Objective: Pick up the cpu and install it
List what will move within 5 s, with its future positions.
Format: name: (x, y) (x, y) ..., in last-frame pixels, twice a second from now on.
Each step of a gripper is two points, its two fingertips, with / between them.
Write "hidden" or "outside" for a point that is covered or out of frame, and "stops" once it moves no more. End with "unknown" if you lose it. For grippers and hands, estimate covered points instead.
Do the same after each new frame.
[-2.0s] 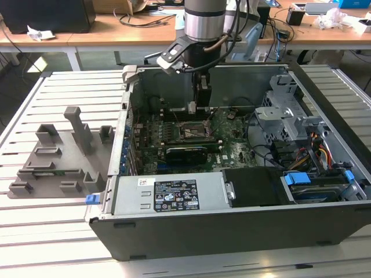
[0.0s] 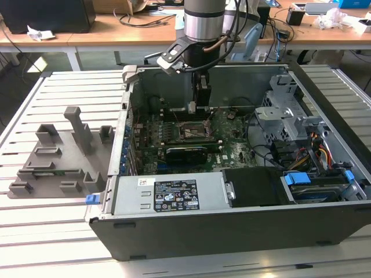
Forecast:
silver square CPU: (197, 108) (197, 108) (197, 109) (197, 109) (197, 110) (197, 110) (196, 111) (196, 113) (195, 115) stops
gripper: (202, 116)/(200, 105) (202, 116)/(200, 105) (202, 116)/(200, 105) (202, 117)/(200, 106) (202, 118)/(200, 107) (202, 118)/(200, 108) (202, 119)/(200, 108) (201, 121)/(199, 110) (200, 122)/(198, 112) stops

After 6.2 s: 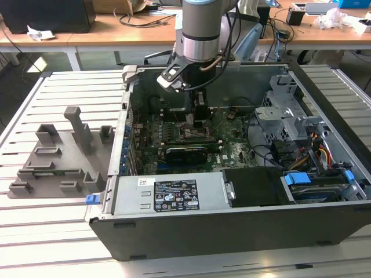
silver square CPU: (195, 120) (195, 122) (195, 125) (195, 126) (195, 127) stops
gripper: (200, 128)/(198, 117) (200, 129)/(198, 119) (199, 131)/(197, 121) (199, 133)/(197, 123) (199, 135)/(197, 124) (199, 135)/(197, 124) (199, 136)/(197, 123) (199, 136)/(197, 123) (196, 136)/(194, 124) stops

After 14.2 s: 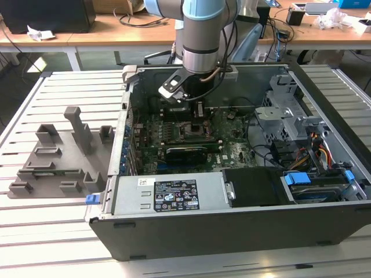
gripper: (198, 131)/(198, 131) (199, 128)/(199, 128) (200, 123)/(200, 123) (200, 118)/(200, 118) (200, 116)/(200, 116) (200, 114)/(200, 114) (201, 108)/(201, 107) (202, 101)/(202, 101) stops

